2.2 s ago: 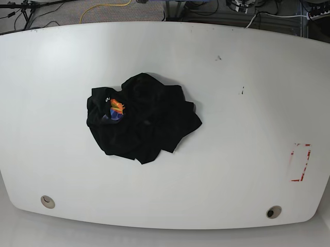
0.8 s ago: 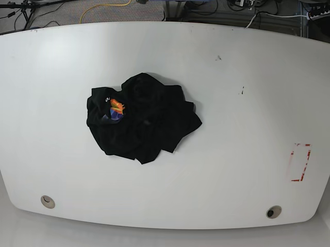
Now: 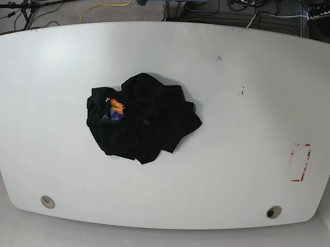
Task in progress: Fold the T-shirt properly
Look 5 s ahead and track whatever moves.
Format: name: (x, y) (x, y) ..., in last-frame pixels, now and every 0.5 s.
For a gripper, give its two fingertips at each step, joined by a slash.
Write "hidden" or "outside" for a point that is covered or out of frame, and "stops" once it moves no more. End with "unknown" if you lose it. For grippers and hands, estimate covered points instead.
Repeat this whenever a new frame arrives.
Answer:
robot's left gripper: (245, 9)/(234, 6) (247, 10)/(236, 7) (250, 11)/(238, 8) (256, 19)/(244, 15) (256, 21)/(244, 17) (265, 31)/(252, 27) (266, 38)/(253, 35) (265, 44)/(253, 41) (265, 51)/(253, 48) (266, 65)/(253, 61) (268, 79)/(253, 76)
robot's right gripper: outside outside outside outside outside outside (109, 2)/(108, 2) (109, 10)/(108, 10) (107, 17)/(107, 17) (103, 35)/(102, 35) (106, 55)/(102, 55)

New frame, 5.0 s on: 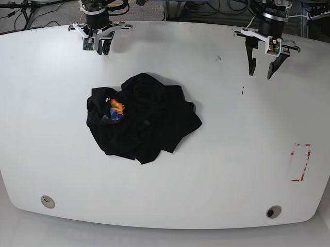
robot's left gripper: (268, 79)/(253, 76) (273, 91)/(253, 88) (275, 96)/(250, 91) (270, 99)/(248, 95) (274, 99)/(251, 94) (274, 99)/(251, 95) (276, 101)/(252, 97) (277, 102)/(254, 98) stops
robot's right gripper: (106, 55)/(102, 55) (114, 61)/(105, 61) (121, 78)/(100, 77) (120, 98)/(99, 97) (135, 101)/(115, 102) (145, 100)/(124, 102) (138, 97)/(120, 99) (136, 100)/(124, 101) (135, 105)/(126, 105) (137, 103)/(124, 104) (133, 109)/(124, 110)

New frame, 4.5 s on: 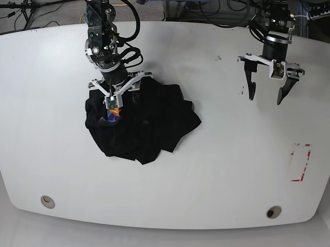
robot's right gripper: (137, 103)/(124, 104) (133, 109)/(124, 110) (132, 103)/(127, 104) (134, 103)/(123, 105) (140, 101)/(124, 104) (147, 106)/(129, 111) (148, 114)/(130, 118) (140, 114)/(122, 118) (143, 112)/(126, 116) (142, 118)/(126, 122) (134, 122)/(134, 122)

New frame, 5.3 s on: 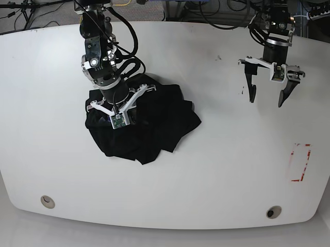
robot's left gripper: (279, 106)/(255, 102) (279, 107)/(255, 103) (279, 106)/(255, 102) (279, 106)/(255, 102) (279, 107)/(255, 103) (279, 107)/(254, 103) (279, 107)/(254, 103) (279, 109)/(254, 105) (280, 112)/(254, 109) (280, 109)/(255, 105) (280, 108)/(255, 104)
robot's right gripper: (134, 122)/(134, 122) (133, 123)/(133, 123) (145, 127)/(145, 127) (151, 125)/(138, 129) (141, 129)/(122, 134) (130, 115)/(128, 115) (132, 121)/(131, 122) (122, 138)/(122, 138) (134, 136)/(117, 144) (142, 143)/(124, 152) (152, 132)/(133, 142)

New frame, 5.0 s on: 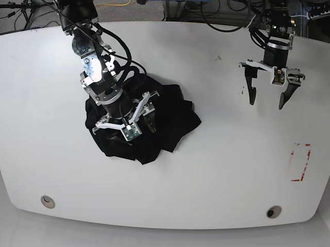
robot's left gripper: (280, 108)/(255, 104) (279, 109)/(255, 105) (279, 109)/(254, 106) (280, 109)/(255, 105) (280, 109)/(255, 105) (281, 111)/(256, 108) (280, 115)/(255, 111) (279, 113)/(254, 109) (276, 114)/(251, 109) (273, 114)/(249, 109) (272, 111)/(248, 106)
robot's right gripper: (152, 132)/(133, 142) (148, 130)/(130, 139) (144, 133)/(131, 140) (142, 134)/(126, 142) (135, 139)/(132, 140) (135, 140)/(126, 144) (137, 140)/(136, 141) (140, 143)/(136, 145) (143, 146)/(133, 151) (148, 147)/(133, 155) (142, 151)/(128, 158)

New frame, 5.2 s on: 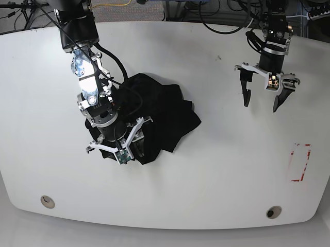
robot's right gripper: (140, 156)/(126, 162) (140, 149)/(126, 154) (139, 143)/(126, 149) (149, 138)/(136, 145) (150, 129)/(137, 136) (151, 126)/(138, 133) (150, 127)/(137, 134) (150, 123)/(137, 130) (150, 122)/(138, 128) (145, 126)/(145, 127) (148, 136)/(147, 136)

